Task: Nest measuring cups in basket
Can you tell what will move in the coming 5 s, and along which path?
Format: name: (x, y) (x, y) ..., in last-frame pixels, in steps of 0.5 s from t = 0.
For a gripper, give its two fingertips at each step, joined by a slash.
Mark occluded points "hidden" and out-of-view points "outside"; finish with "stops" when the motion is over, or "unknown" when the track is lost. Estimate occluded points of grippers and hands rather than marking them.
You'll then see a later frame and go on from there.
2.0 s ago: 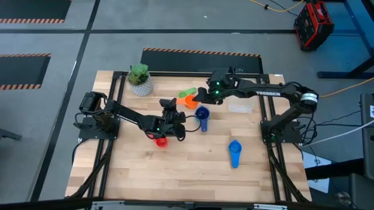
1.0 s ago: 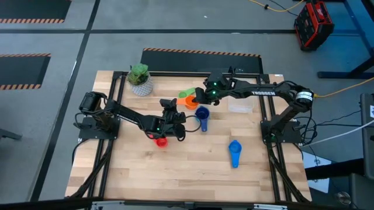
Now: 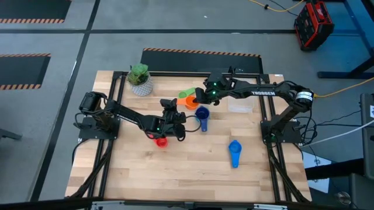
orange measuring cup: (189, 102) (189, 101) (192, 98) (197, 99) (202, 107) (204, 114) (203, 116) stops
robot's left gripper: (177, 98)/(177, 99) (179, 99)/(179, 100) (182, 101)/(183, 104) (188, 110)/(188, 113) (190, 114)/(190, 118) stops
robot's right gripper: (193, 101)/(195, 102) (193, 101)/(195, 101) (196, 94)/(198, 94) (199, 90)/(200, 89) (203, 103)/(204, 101) (203, 107)/(203, 104) (202, 109)/(202, 107) (201, 107)/(201, 105) (202, 107)/(202, 105) (210, 122)/(209, 119) (213, 125)/(213, 123)

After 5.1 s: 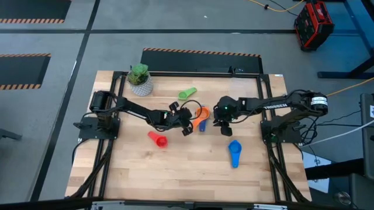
robot's left gripper: (189, 114)/(191, 117) (189, 114)/(191, 117) (190, 114)/(192, 117) (190, 114)/(192, 117) (191, 116)/(193, 118) (191, 117)/(193, 119) (191, 119)/(193, 121) (195, 120)/(197, 122) (195, 115)/(197, 118) (190, 112)/(193, 115) (190, 119)/(193, 121)
robot's right gripper: (214, 126)/(213, 123) (212, 126)/(212, 123) (212, 126)/(211, 123) (211, 123)/(210, 121) (209, 124)/(209, 122) (208, 125)/(208, 123) (203, 127)/(203, 125) stops

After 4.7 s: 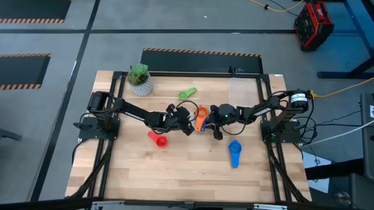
robot's left gripper: (188, 114)/(191, 116) (194, 120)/(196, 123) (192, 121)/(194, 124) (188, 119)/(189, 122) stops
robot's right gripper: (203, 127)/(202, 125) (202, 127)/(201, 124) (204, 127)/(203, 124) (214, 126)/(213, 123) (220, 123)/(219, 120) (222, 125)/(222, 118) (237, 140)/(237, 134) (240, 145)/(241, 140) (237, 147)/(238, 141) (237, 145)/(238, 141) (237, 143)/(237, 141)

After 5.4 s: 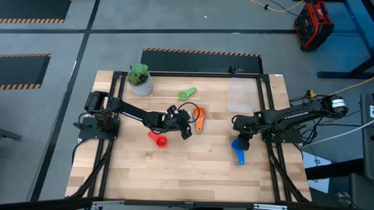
light blue measuring cup: (238, 149) (234, 147) (218, 128) (209, 121) (201, 115) stops
robot's left gripper: (188, 118)/(190, 120) (187, 115)/(189, 118) (174, 107)/(175, 111) (163, 108)/(165, 111) stops
robot's right gripper: (237, 142)/(237, 142) (230, 140)/(230, 140) (217, 120)/(217, 119) (205, 106)/(205, 106) (200, 104)/(200, 104) (200, 108)/(200, 108) (200, 109)/(200, 108) (199, 110)/(201, 106) (199, 110)/(201, 106) (200, 104)/(202, 99) (212, 114)/(212, 108)

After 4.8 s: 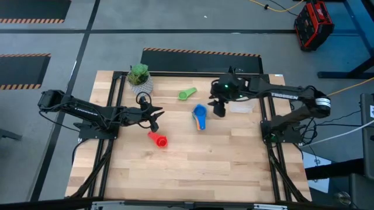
red measuring cup: (159, 139) (159, 139) (159, 139) (159, 139) (159, 139) (159, 139) (159, 139) (161, 138) (172, 127) (176, 119) (177, 111)
robot's left gripper: (163, 108)/(165, 111) (163, 102)/(166, 106) (168, 97)/(170, 102) (172, 111)/(172, 117) (168, 131)/(168, 136) (164, 133)/(164, 138) (163, 135)/(163, 139) (163, 136)/(163, 138) (172, 126)/(173, 126) (179, 105)/(179, 105) (175, 98)/(175, 98)
robot's right gripper: (208, 105)/(209, 99) (214, 123)/(213, 118) (213, 123)/(213, 119) (213, 123)/(212, 118) (213, 123)/(212, 118) (213, 123)/(212, 118) (213, 123)/(212, 118) (213, 123)/(212, 118) (212, 123)/(212, 118) (205, 112)/(205, 107) (201, 100)/(203, 94)

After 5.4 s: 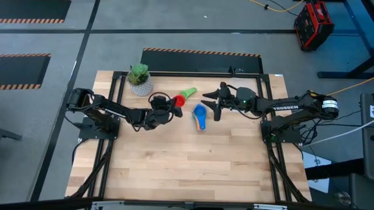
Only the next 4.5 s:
red measuring cup: (178, 104) (183, 107) (194, 110) (199, 114) stops
robot's left gripper: (176, 98)/(176, 98) (181, 103)/(181, 103) (192, 106)/(192, 106) (199, 111)/(199, 111) (196, 111)/(197, 111) stops
robot's right gripper: (201, 101)/(203, 95) (202, 105)/(204, 99) (206, 105)/(207, 99) (211, 108)/(211, 102) (210, 108)/(211, 102) (210, 108)/(210, 102) (209, 112)/(208, 105) stops

